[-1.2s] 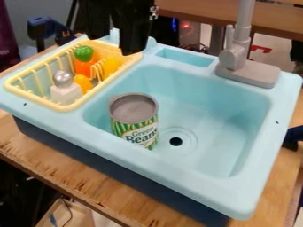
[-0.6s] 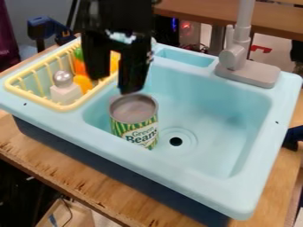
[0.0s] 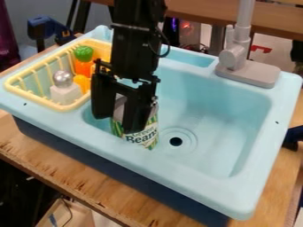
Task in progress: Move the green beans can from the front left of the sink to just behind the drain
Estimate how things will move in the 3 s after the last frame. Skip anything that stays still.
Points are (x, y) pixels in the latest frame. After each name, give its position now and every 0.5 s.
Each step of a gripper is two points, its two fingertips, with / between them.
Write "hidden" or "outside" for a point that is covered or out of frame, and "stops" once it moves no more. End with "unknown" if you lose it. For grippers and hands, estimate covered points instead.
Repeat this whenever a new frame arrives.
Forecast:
green beans can: (134, 123) (134, 123) (134, 123) (137, 122) (151, 113) (163, 106) (163, 106)
black robot gripper: (103, 117)/(132, 132) (100, 116)/(129, 131) (99, 120)/(128, 135) (102, 118)/(130, 134) (123, 92)/(148, 110) (142, 71)/(168, 89) (142, 55)/(169, 72)

